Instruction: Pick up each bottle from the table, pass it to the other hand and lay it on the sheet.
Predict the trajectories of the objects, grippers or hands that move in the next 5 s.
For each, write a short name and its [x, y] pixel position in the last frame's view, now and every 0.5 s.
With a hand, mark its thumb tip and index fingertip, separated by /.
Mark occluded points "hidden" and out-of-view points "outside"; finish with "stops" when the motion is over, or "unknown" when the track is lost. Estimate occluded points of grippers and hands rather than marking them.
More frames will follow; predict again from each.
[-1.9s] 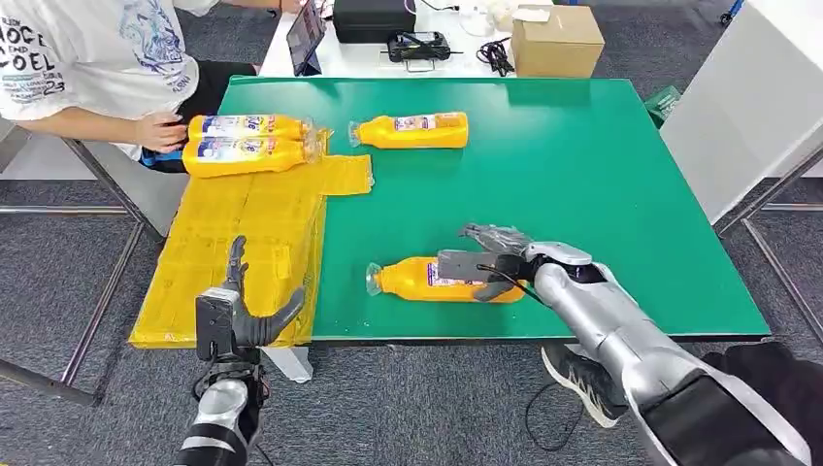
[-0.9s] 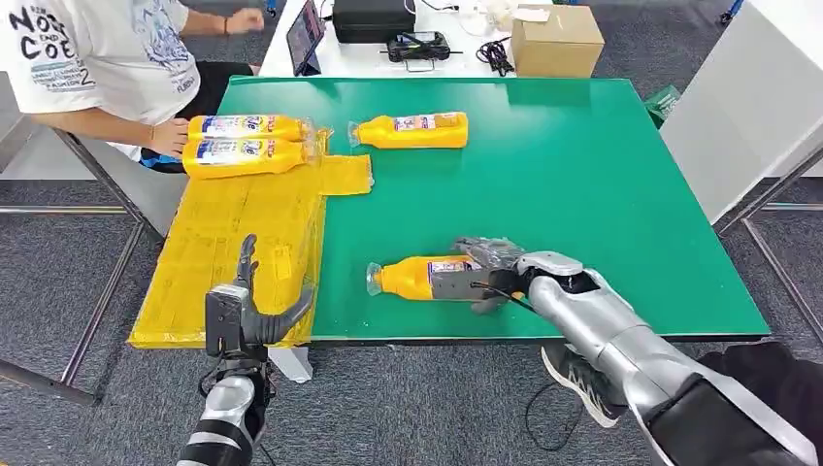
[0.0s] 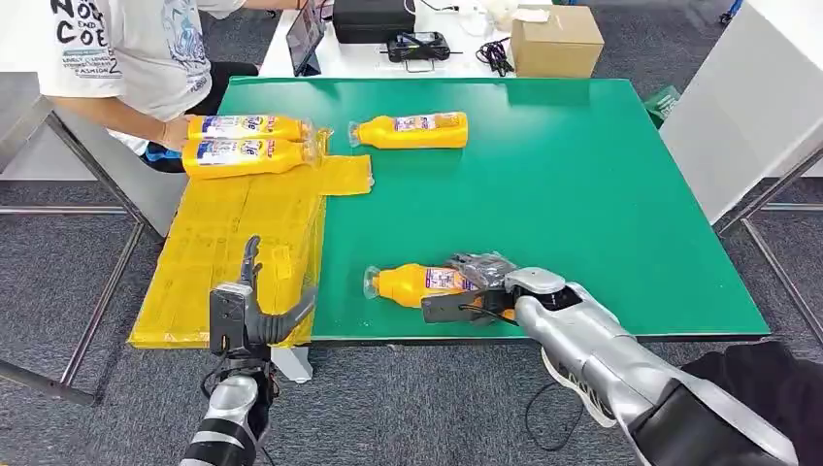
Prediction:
orange juice bottle: [445, 287] [465, 248] [486, 210] [488, 241] [431, 279] [371, 303] [331, 321] [319, 327] [315, 327] [269, 290] [228, 259]
orange juice bottle: [411, 130] [411, 130] [411, 130] [411, 130] [411, 130] [411, 130] [411, 130] [428, 148] [411, 260] [417, 268] [419, 272]
left robot hand: [314, 290]/[255, 238] [314, 299]/[259, 249] [314, 308]/[264, 259] [337, 329]/[310, 261] [353, 342]/[336, 261] [357, 342]/[342, 261] [356, 339]/[339, 263] [347, 339]/[342, 283] [342, 337]/[332, 290] [301, 293]/[275, 249] [268, 261]/[224, 226]
right robot hand: [471, 318]/[449, 261] [478, 290]/[485, 232] [485, 263]/[521, 203] [474, 289]/[526, 243] [423, 327]/[465, 278] [377, 351]/[404, 294] [345, 366]/[363, 306] [333, 369]/[350, 312] [328, 371]/[342, 309] [339, 344]/[369, 266] [376, 320]/[407, 230]
human hand on the left: [194, 117]/[189, 131] [194, 117]/[189, 131] [193, 117]/[189, 131] [193, 117]/[189, 131] [193, 117]/[189, 131] [191, 118]/[188, 131] [188, 124]/[187, 137] [185, 138]/[184, 152] [183, 145]/[185, 161] stops
human hand on the right: [301, 1]/[307, 4] outside outside [296, 1]/[305, 3] [296, 1]/[305, 4] [257, 16]/[266, 23] [275, 72]/[302, 72] [359, 157]/[414, 140] [327, 273]/[396, 254] [288, 202]/[339, 193] [229, 89]/[253, 90]

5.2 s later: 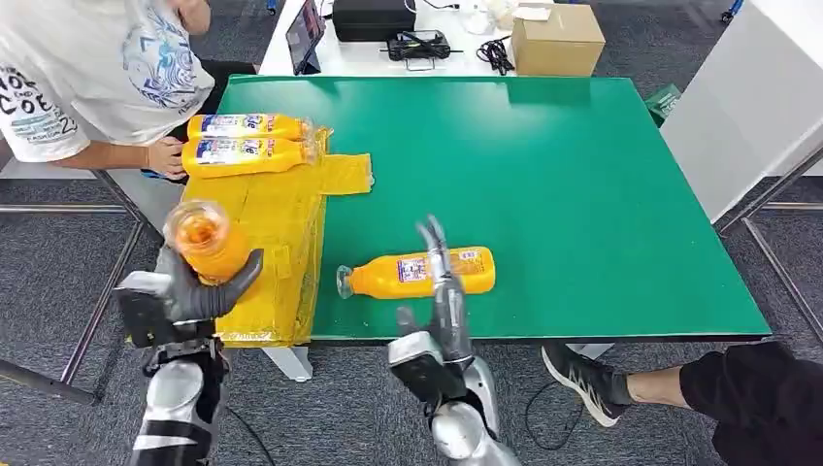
orange juice bottle: [215, 248] [248, 225] [247, 243] [240, 266] [239, 268] [240, 271] [242, 273] [242, 273] [241, 266] [237, 232] [242, 188]
left robot hand: [259, 254]/[206, 225] [264, 250]/[285, 194] [264, 268]/[288, 223] [257, 286]/[278, 248] [260, 291]/[285, 242] [264, 291]/[286, 236] [251, 273]/[258, 220] [201, 217]/[155, 201] [213, 239]/[150, 216] [264, 260]/[203, 218] [276, 261]/[219, 219]
right robot hand: [404, 312]/[428, 219] [440, 295]/[467, 176] [364, 305]/[436, 183] [337, 312]/[401, 196] [323, 321]/[381, 205] [319, 325]/[372, 209] [322, 323]/[372, 209] [362, 296]/[404, 196] [432, 268]/[454, 183] [438, 286]/[438, 218] [442, 288]/[431, 221]
human hand on the left: [183, 142]/[184, 156] [184, 127]/[185, 142] [185, 124]/[186, 136] [185, 124]/[186, 136] [181, 126]/[189, 135] [183, 128]/[191, 137] [184, 128]/[191, 138] [186, 140]/[187, 154] [189, 190]/[178, 216] [193, 202]/[180, 225] [189, 163]/[186, 182]
human hand on the right: [195, 23]/[204, 30] [190, 15]/[199, 19] [216, 9]/[224, 15] [255, 57]/[260, 67] [246, 71]/[253, 77] stops
second person's hand: outside [819, 415]/[817, 427] [810, 416]/[793, 422] [809, 427]/[792, 434] [819, 424]/[814, 431] [807, 415]/[797, 427] [806, 413]/[793, 429] outside outside outside outside

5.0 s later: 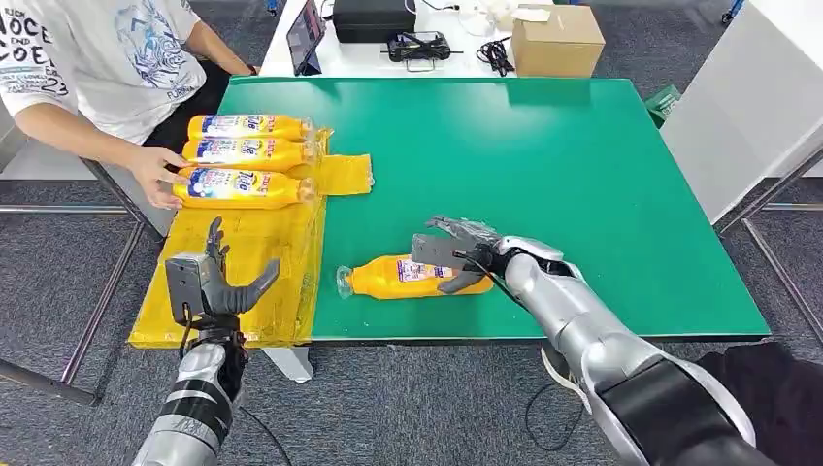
orange juice bottle: [419, 274] [419, 274] [416, 281] [429, 256] [453, 210] [447, 200] [395, 243] [342, 285] [322, 304] [321, 304] [316, 301]
left robot hand: [276, 261]/[219, 219] [282, 263]/[225, 220] [290, 264]/[235, 221] [292, 269]/[241, 227] [290, 278]/[244, 237] [297, 288]/[257, 242] [318, 301]/[286, 239] [338, 313]/[315, 236] [347, 319]/[329, 236] [345, 318]/[331, 248] [339, 314]/[330, 264]
right robot hand: [442, 288]/[431, 221] [459, 296]/[442, 233] [453, 307]/[432, 249] [454, 294]/[451, 241] [459, 265]/[489, 217] [446, 262]/[490, 217] [404, 300]/[437, 252] [362, 338]/[383, 287] [345, 354]/[361, 301] [343, 354]/[363, 303] [338, 352]/[363, 303]
human hand on the left: [189, 163]/[186, 182] [161, 127]/[165, 140] [186, 121]/[182, 136] [196, 118]/[189, 133] stops
human hand on the right: [248, 72]/[257, 77] [248, 72]/[257, 77] [253, 48]/[258, 56] [265, 33]/[271, 37] [283, 23]/[291, 20] [293, 17]/[303, 9] stops

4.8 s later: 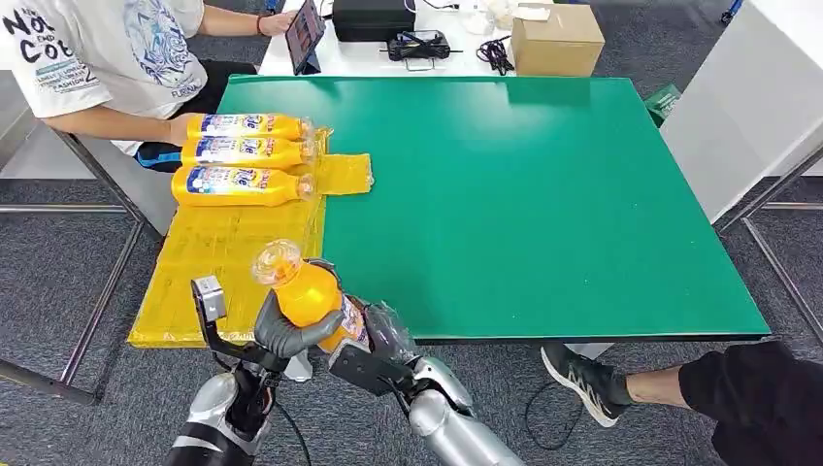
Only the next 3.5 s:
orange juice bottle: [318, 301] [314, 300] [243, 238] [214, 221] [225, 238] [231, 255] [233, 269] [237, 278]
left robot hand: [341, 315]/[332, 265] [337, 313]/[327, 261] [277, 242]/[228, 203] [246, 225]/[218, 180] [251, 252]/[262, 205] [256, 273]/[279, 232] [257, 288]/[281, 249] [259, 299]/[284, 263]
right robot hand: [339, 353]/[366, 305] [336, 350]/[358, 299] [368, 295]/[402, 222] [415, 267]/[447, 176] [433, 267]/[452, 166] [423, 272]/[436, 169] [404, 276]/[411, 175] [385, 279]/[385, 183]

